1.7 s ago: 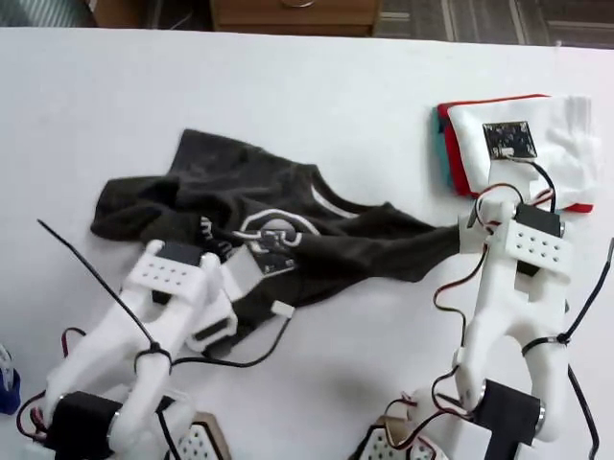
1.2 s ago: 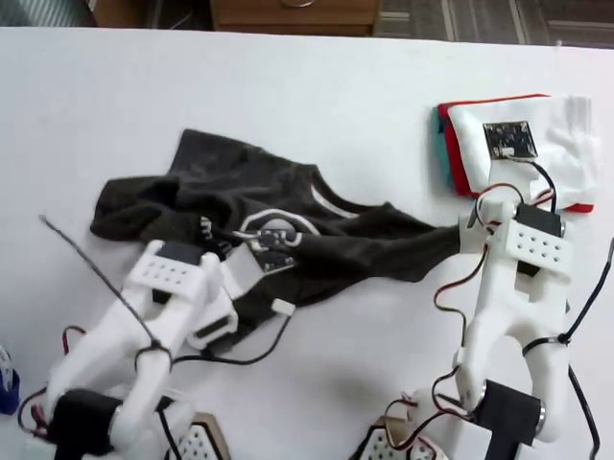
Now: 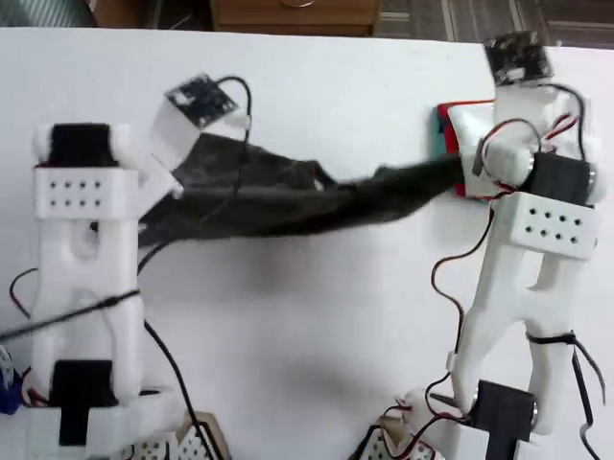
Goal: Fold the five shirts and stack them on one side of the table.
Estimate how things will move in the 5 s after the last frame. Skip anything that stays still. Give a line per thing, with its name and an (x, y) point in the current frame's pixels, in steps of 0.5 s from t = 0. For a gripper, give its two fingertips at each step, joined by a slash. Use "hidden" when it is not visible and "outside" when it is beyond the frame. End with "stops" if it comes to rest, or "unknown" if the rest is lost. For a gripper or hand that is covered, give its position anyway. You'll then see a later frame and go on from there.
black printed T-shirt: (283, 194) (292, 195) (300, 197) (307, 199) (309, 209) (312, 242) (314, 276) (312, 297) (308, 310) (304, 308) (300, 249)
left gripper: (128, 224)/(135, 230) (86, 209)/(96, 214) (45, 194)/(56, 199) (12, 180)/(25, 184) (16, 178)/(29, 182) (26, 199)/(40, 206) (36, 220)/(50, 230) (41, 231)/(55, 242) (42, 235)/(56, 247) (52, 225)/(65, 236) (95, 158)/(107, 164)
right gripper: (474, 163)/(482, 170) (514, 144)/(524, 147) (553, 126)/(567, 125) (583, 111)/(599, 107) (578, 120)/(593, 115) (589, 173)/(601, 169) (600, 227)/(610, 222) (601, 265)/(611, 261) (594, 294)/(607, 289) (581, 289)/(596, 285) (539, 151)/(553, 149)

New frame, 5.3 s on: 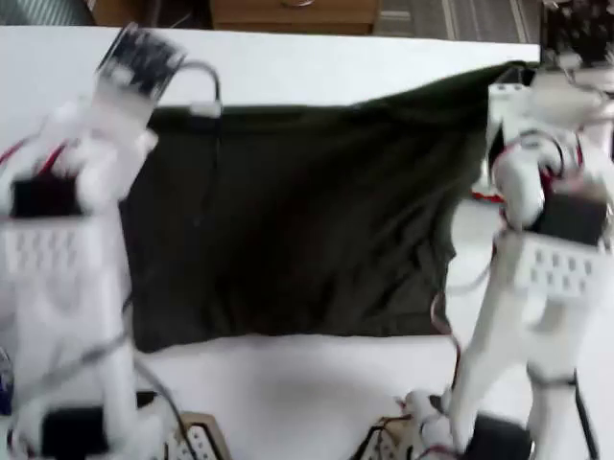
black printed T-shirt: (297, 213) (297, 191) (297, 185) (297, 206) (296, 223) (296, 231) (296, 238) (296, 242) (296, 242) (296, 244) (298, 248)
left gripper: (121, 117)/(131, 121) (136, 70)/(146, 74) (151, 62)/(162, 66) (160, 111)/(169, 115) (157, 161)/(166, 165) (155, 217)/(164, 221) (151, 264)/(159, 268) (149, 282)/(158, 286) (149, 286)/(157, 289) (145, 284)/(159, 289) (119, 237)/(143, 246)
right gripper: (514, 69)/(527, 67) (493, 42)/(505, 42) (470, 48)/(480, 49) (448, 102)/(458, 104) (437, 153)/(447, 155) (433, 203)/(443, 205) (440, 258)/(449, 260) (442, 288)/(452, 290) (445, 297)/(455, 299) (442, 310)/(456, 310) (457, 267)/(478, 265)

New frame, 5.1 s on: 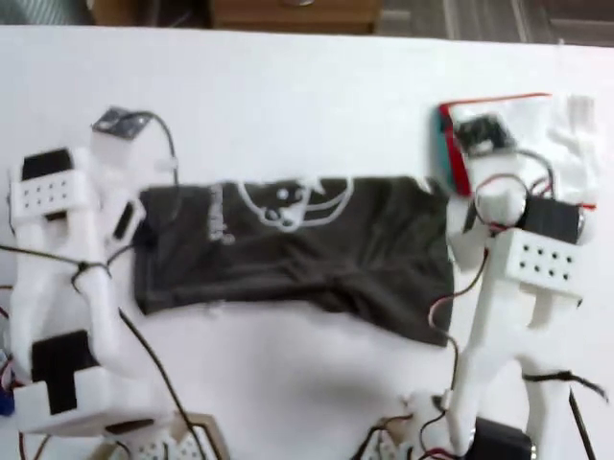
black printed T-shirt: (298, 248) (298, 248) (298, 246) (298, 237) (297, 233) (297, 233) (297, 233) (297, 233) (296, 232) stops
left gripper: (114, 228)/(140, 238) (147, 209)/(172, 218) (160, 190)/(171, 194) (159, 175)/(169, 179) (141, 167)/(157, 171) (137, 180)/(158, 185) (146, 215)/(168, 221) (150, 263)/(172, 270) (154, 265)/(170, 271) (158, 268)/(168, 272) (158, 268)/(168, 272)
right gripper: (460, 259)/(483, 256) (404, 218)/(429, 212) (413, 201)/(423, 198) (414, 192)/(424, 189) (418, 179)/(436, 176) (417, 201)/(441, 195) (401, 252)/(426, 243) (368, 309)/(393, 296) (362, 314)/(379, 305) (355, 319)/(365, 313) (359, 300)/(369, 295)

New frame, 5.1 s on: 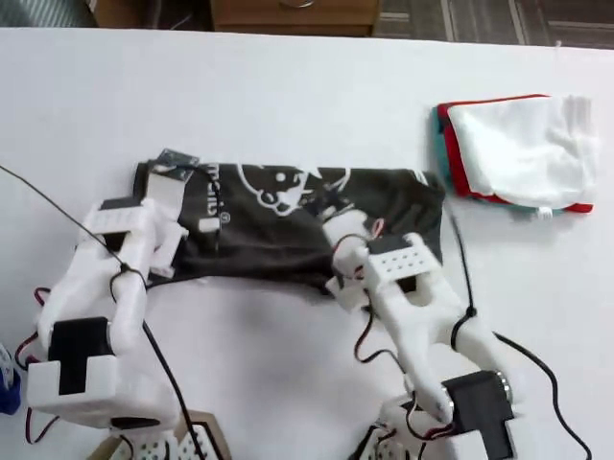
black printed T-shirt: (294, 227) (289, 217) (286, 211) (286, 211) (286, 211) (285, 208) stops
right gripper: (360, 296)/(369, 291) (366, 252)/(375, 247) (365, 197)/(375, 193) (384, 178)/(405, 168) (373, 227)/(394, 215) (368, 206)/(379, 200) (362, 184)/(371, 180) (355, 163)/(367, 158) (354, 157)/(374, 148) (387, 184)/(405, 177) (410, 203)/(419, 201)

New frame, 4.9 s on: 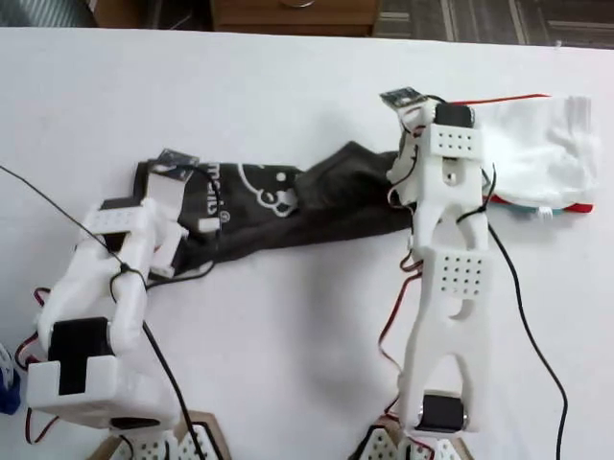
black printed T-shirt: (286, 203) (287, 210) (288, 214) (288, 214) (288, 216) (289, 219) stops
right gripper: (408, 198)/(417, 195) (417, 223)/(427, 221) (423, 244)/(436, 241) (361, 218)/(382, 208) (389, 240)/(398, 236) (413, 253)/(422, 250) (429, 256)/(442, 253) (437, 236)/(457, 230) (390, 201)/(412, 192) (367, 180)/(388, 171) (385, 168)/(406, 158)

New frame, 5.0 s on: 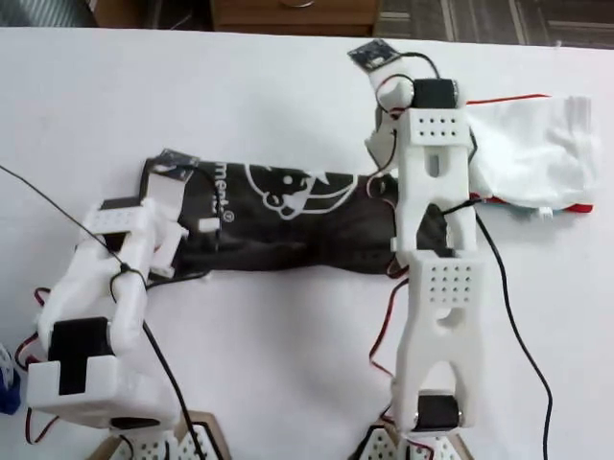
black printed T-shirt: (290, 220) (290, 220) (290, 220) (290, 220) (288, 221) (253, 227) (221, 232) (249, 226) (274, 221) (287, 220) (292, 220)
left gripper: (158, 268)/(168, 272) (148, 231)/(173, 239) (111, 215)/(143, 213) (122, 211)/(152, 208) (144, 211)/(157, 211) (105, 219)/(115, 218) (87, 226)/(96, 224) (193, 206)/(202, 208) (284, 192)/(293, 197) (316, 192)/(325, 197) (330, 190)/(339, 195)
right gripper: (385, 168)/(406, 158) (391, 194)/(413, 184) (419, 258)/(439, 249) (419, 271)/(439, 262) (431, 275)/(450, 266) (433, 278)/(452, 269) (424, 291)/(444, 285) (420, 305)/(440, 300) (417, 314)/(437, 311) stops

